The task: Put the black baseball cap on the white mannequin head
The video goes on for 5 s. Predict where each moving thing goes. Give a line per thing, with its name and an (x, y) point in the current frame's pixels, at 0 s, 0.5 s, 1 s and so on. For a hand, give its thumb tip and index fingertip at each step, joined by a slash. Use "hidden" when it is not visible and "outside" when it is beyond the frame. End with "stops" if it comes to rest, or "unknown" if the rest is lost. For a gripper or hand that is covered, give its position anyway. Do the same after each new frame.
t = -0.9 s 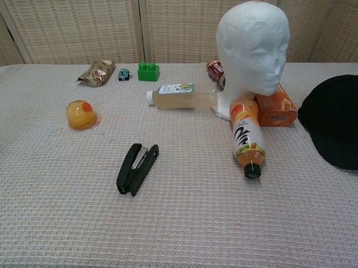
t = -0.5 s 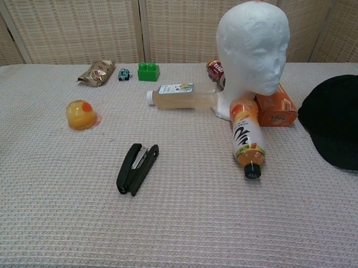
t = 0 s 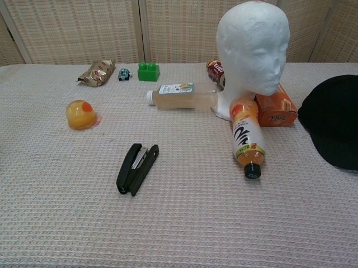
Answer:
black baseball cap: (339, 120) (339, 120) (339, 120) (339, 120) (341, 116) (345, 106) (353, 89) (356, 72) (333, 24) (279, 2) (266, 9)
robot hand: outside outside outside outside outside outside outside outside (348, 13)/(352, 2) (294, 7)/(299, 0) (292, 28)/(296, 15)

